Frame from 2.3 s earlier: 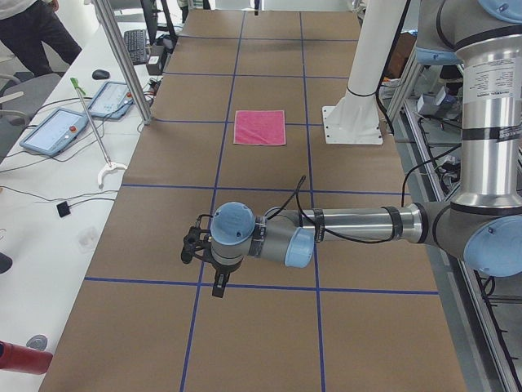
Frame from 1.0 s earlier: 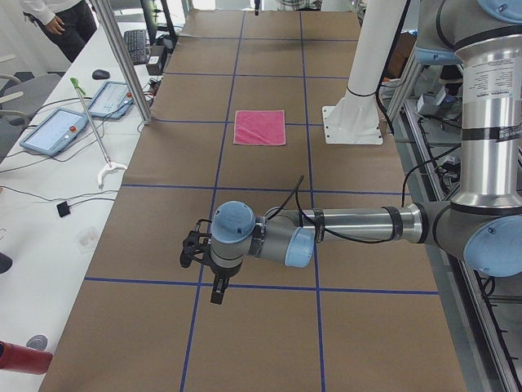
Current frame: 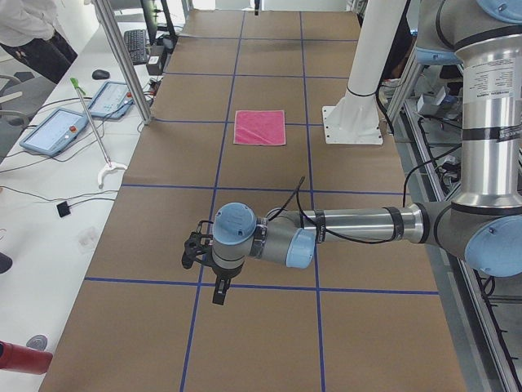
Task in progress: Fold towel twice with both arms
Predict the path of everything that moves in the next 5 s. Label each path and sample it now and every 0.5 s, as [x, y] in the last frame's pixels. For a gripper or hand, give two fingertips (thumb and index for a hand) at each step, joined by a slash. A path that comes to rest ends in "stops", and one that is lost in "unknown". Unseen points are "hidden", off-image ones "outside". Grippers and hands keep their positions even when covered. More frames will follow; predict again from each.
hand on the left: outside outside outside [62, 72]/[65, 76] [56, 78]/[60, 82] [50, 85]/[54, 89] [49, 86]/[54, 90] [53, 84]/[57, 88] [51, 88]/[55, 92] [49, 93]/[52, 96] [48, 93]/[52, 96]
robot's left gripper: [220, 297]/[228, 267] [221, 298]/[229, 268] [221, 299]/[229, 269] [222, 299]/[230, 269] [222, 297]/[230, 268] [211, 285]/[222, 257] [196, 260]/[211, 234] [203, 217]/[215, 193] [225, 178]/[228, 154] [247, 162]/[247, 141] [271, 152]/[268, 133]
robot's right gripper: [257, 17]/[257, 11] [257, 16]/[257, 10] [257, 15]/[256, 8] [257, 15]/[257, 8] [256, 15]/[256, 7] [248, 12]/[247, 5] [246, 14]/[244, 8] [242, 28]/[242, 25] [244, 45]/[246, 42] [250, 57]/[254, 56] [258, 68]/[264, 68]

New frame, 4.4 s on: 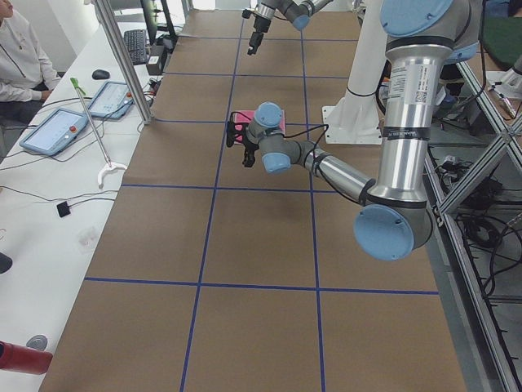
hand on the left: [49, 93]/[52, 96] [49, 93]/[52, 96] [48, 93]/[51, 96] [48, 93]/[51, 96] [48, 93]/[51, 96] [48, 92]/[52, 95] [49, 88]/[53, 91] [43, 78]/[49, 81] [36, 69]/[44, 72] stops
robot's left gripper: [244, 163]/[245, 143] [268, 152]/[266, 133] [280, 148]/[276, 131] [279, 146]/[276, 133] [279, 145]/[276, 135] [280, 146]/[277, 136] [283, 146]/[280, 138] [283, 145]/[281, 139] stops
robot's right gripper: [250, 56]/[254, 55] [257, 67]/[263, 67] [264, 78]/[272, 79] [267, 83]/[274, 83] [267, 83]/[274, 83] [267, 84]/[275, 83] [267, 84]/[275, 84] [267, 84]/[275, 84] [267, 84]/[275, 84] [268, 84]/[275, 84] [271, 90]/[278, 88]

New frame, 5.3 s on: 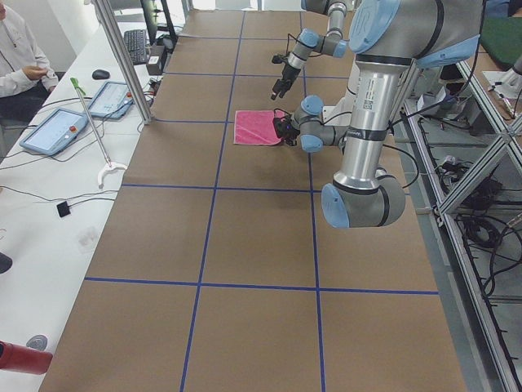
hand on the left: [38, 68]/[47, 71] [43, 60]/[49, 63] [46, 60]/[52, 63] [49, 67]/[55, 70] [51, 74]/[58, 77] [49, 63]/[51, 62] [46, 51]/[44, 47] [64, 40]/[65, 36] [86, 37]/[92, 34] [94, 55]/[101, 52] [102, 73]/[111, 70]
hand on the right: [43, 72]/[39, 76] [47, 67]/[42, 70] [51, 66]/[46, 69] [55, 68]/[51, 72] [60, 70]/[56, 75] [58, 68]/[54, 72] [56, 67]/[52, 69] outside outside outside [128, 29]/[136, 29]
robot's right gripper: [273, 99]/[280, 97] [273, 105]/[281, 105] [275, 108]/[282, 108] [277, 110]/[284, 109] [279, 110]/[285, 109] [279, 111]/[286, 110] [280, 111]/[285, 111] [281, 111]/[283, 111] [281, 111]/[282, 111] [280, 109]/[281, 109] [282, 103]/[282, 103]

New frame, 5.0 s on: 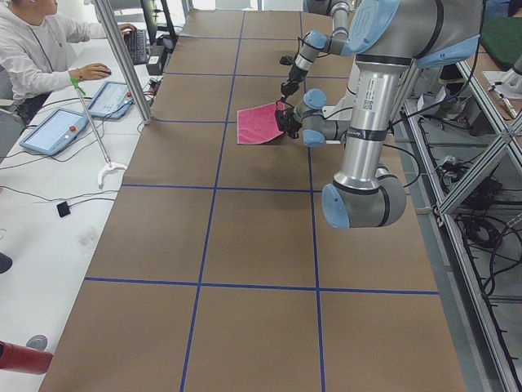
hand on the left: [102, 73]/[111, 71] [102, 73]/[111, 71] [102, 73]/[111, 71] [102, 73]/[111, 71] [102, 73]/[111, 71] [102, 73]/[111, 71] [102, 73]/[111, 71] [101, 73]/[110, 70] [99, 72]/[108, 69] [93, 65]/[101, 61] [57, 20]/[61, 17]
robot's left gripper: [285, 133]/[285, 133] [290, 127]/[290, 127] [290, 126]/[290, 125] [280, 126]/[280, 126] [271, 125]/[271, 125] [264, 126]/[264, 126] [258, 127]/[258, 127] [256, 129]/[256, 129] [255, 132]/[255, 132] [254, 133]/[254, 132] [254, 138]/[251, 124]
robot's right gripper: [282, 102]/[282, 102] [291, 97]/[291, 97] [289, 95]/[290, 95] [281, 94]/[281, 94] [274, 94]/[274, 94] [267, 95]/[267, 95] [263, 95]/[263, 95] [260, 96]/[260, 96] [259, 96]/[259, 96] [254, 98]/[256, 98] [247, 98]/[255, 97]

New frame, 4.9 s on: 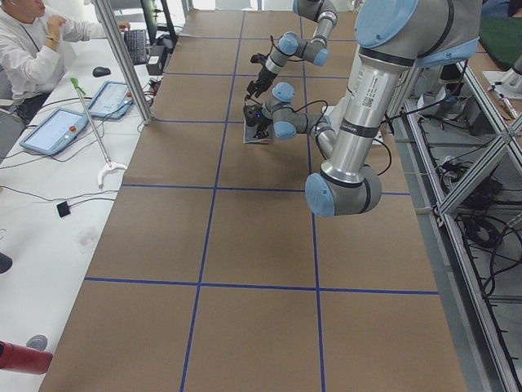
hand on the left: [60, 22]/[65, 20] [48, 12]/[48, 9] [46, 12]/[43, 9] [70, 39]/[72, 36] [94, 65]/[101, 62] [102, 73]/[110, 70] stops
robot's left gripper: [255, 137]/[252, 127] [254, 137]/[250, 121] [258, 139]/[255, 121] [262, 144]/[260, 127] [266, 143]/[265, 133] [271, 143]/[269, 134] [271, 143]/[269, 136] [270, 141]/[269, 138] [270, 139]/[270, 139] [270, 132]/[270, 132] [281, 124]/[281, 124]
robot's right gripper: [248, 99]/[256, 98] [243, 94]/[253, 91] [243, 84]/[250, 79] [244, 80]/[249, 73] stops

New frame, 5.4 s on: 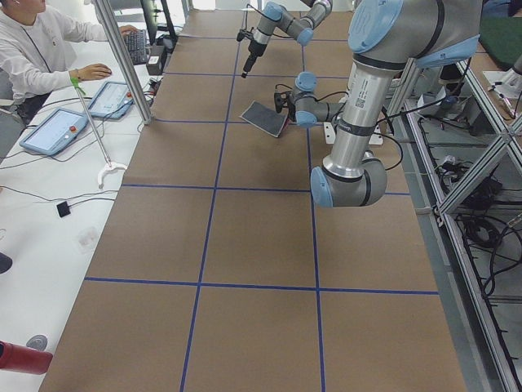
pink and grey towel: [265, 118] [270, 117] [274, 116] [278, 115] stops
robot's left gripper: [290, 117]/[290, 117] [294, 111]/[294, 111] [299, 108]/[299, 108] [302, 106]/[302, 105] [301, 106]/[300, 96] [292, 105]/[290, 87] [275, 122]/[275, 105] [259, 141]/[262, 124] [245, 153]/[249, 136] [236, 165]/[240, 147] [233, 169]/[238, 151]
robot's right gripper: [244, 78]/[248, 72] [244, 78]/[248, 72] [244, 78]/[248, 72] [244, 78]/[248, 72] [244, 78]/[249, 72] [248, 79]/[252, 73] [257, 85]/[259, 80] [271, 92]/[274, 86] [284, 98]/[290, 94] [294, 104]/[300, 100] [298, 110]/[303, 106]

